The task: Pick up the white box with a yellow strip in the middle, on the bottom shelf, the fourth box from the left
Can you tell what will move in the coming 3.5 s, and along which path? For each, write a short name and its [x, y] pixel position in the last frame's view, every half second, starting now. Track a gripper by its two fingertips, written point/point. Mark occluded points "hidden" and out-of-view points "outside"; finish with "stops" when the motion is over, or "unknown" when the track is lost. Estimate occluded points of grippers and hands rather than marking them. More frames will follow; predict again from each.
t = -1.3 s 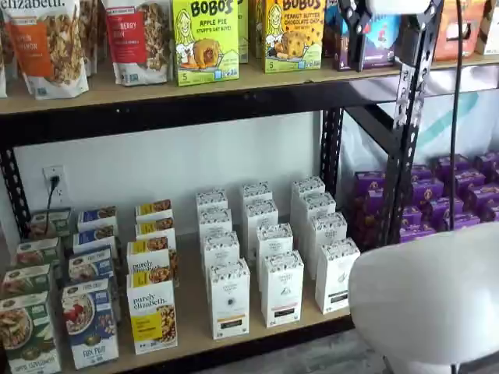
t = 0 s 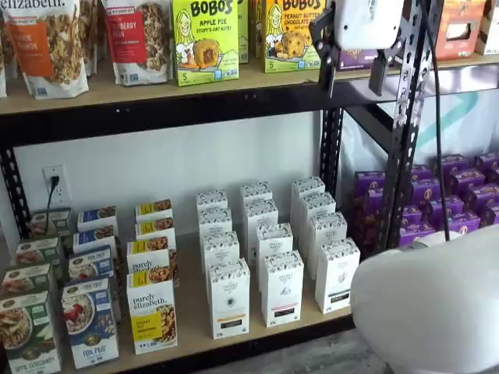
gripper: [326, 93]/[372, 90] [313, 121]/[357, 114] [303, 157]/[344, 146] [285, 184]/[324, 173] [266, 201]/[303, 193] [257, 222]/[291, 214] [245, 251]/[279, 242] [240, 262]/[272, 253]

